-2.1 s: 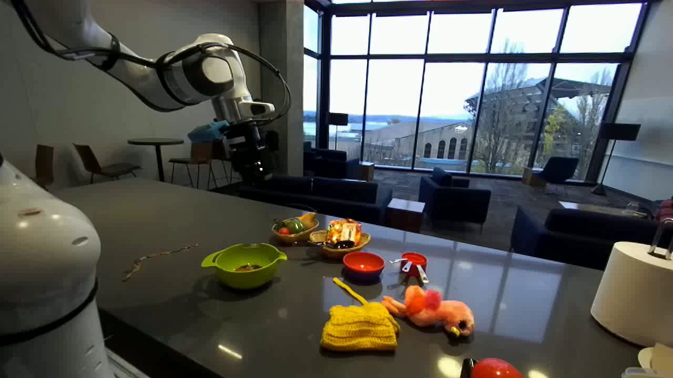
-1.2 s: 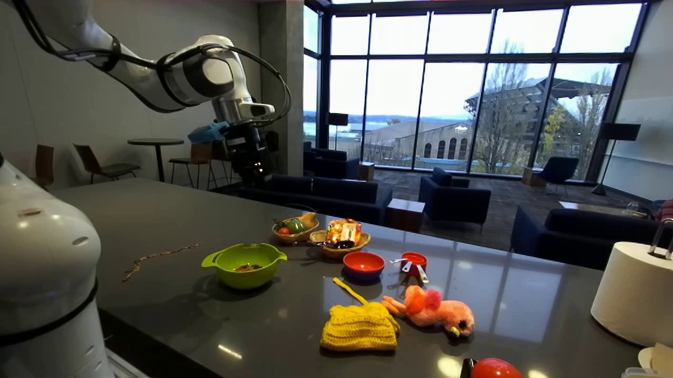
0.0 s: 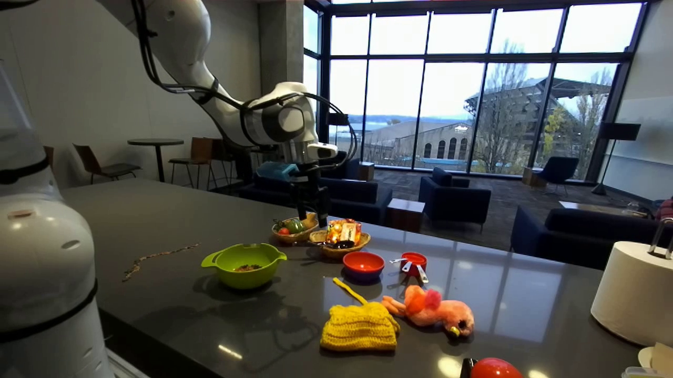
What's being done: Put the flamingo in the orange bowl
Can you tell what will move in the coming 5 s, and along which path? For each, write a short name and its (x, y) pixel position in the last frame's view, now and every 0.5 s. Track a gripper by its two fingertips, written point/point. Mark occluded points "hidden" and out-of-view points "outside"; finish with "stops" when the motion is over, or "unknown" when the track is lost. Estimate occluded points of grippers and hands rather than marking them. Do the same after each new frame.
gripper: (323, 227)/(304, 220) (343, 232)/(326, 224) (342, 232)/(325, 224) (345, 234)/(328, 226) (383, 243)/(362, 235) (402, 256)/(382, 246) (406, 278)/(389, 265) (409, 295)/(394, 279) (417, 299)/(402, 283) (419, 307)/(403, 291) (416, 311)/(408, 303)

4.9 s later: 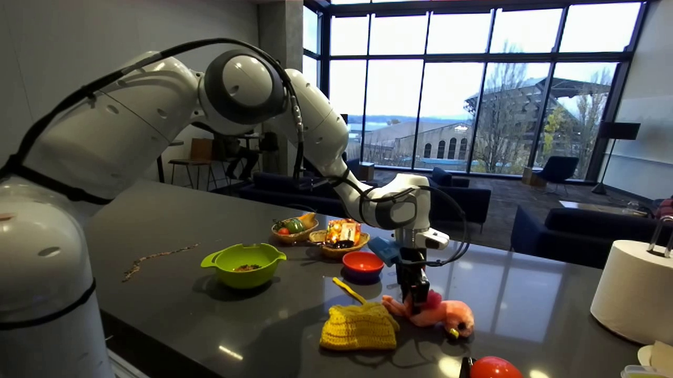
pink plush flamingo: (432, 312) (431, 310) (425, 293) (413, 271) (400, 254) (386, 244) (381, 240) (377, 240) (375, 240) (374, 246) (371, 251)
gripper: (416, 312)/(407, 303) (415, 305)/(411, 300) (409, 287)/(406, 283) (399, 264)/(395, 262) (387, 253)/(382, 252) (375, 245)/(370, 244) (371, 240)/(366, 240) (367, 244)/(361, 245) (364, 245)/(359, 246) (370, 250)/(365, 251) (365, 261)/(360, 262)

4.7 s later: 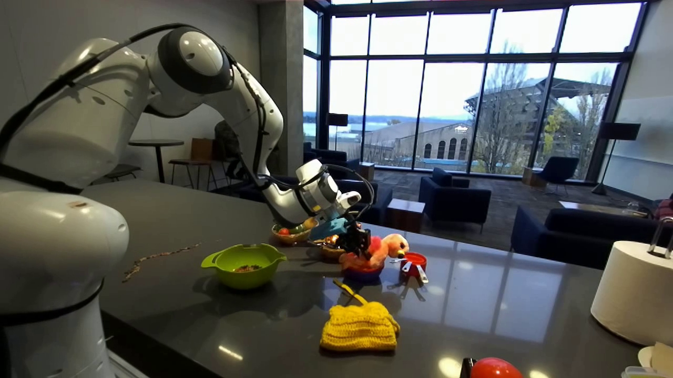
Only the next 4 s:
gripper: (369, 258)/(364, 259) (362, 258)/(357, 259) (362, 252)/(357, 253) (366, 254)/(360, 256) (365, 249)/(349, 252) (366, 237)/(346, 241) (358, 233)/(335, 236) (331, 231)/(307, 229) (317, 235)/(293, 233)

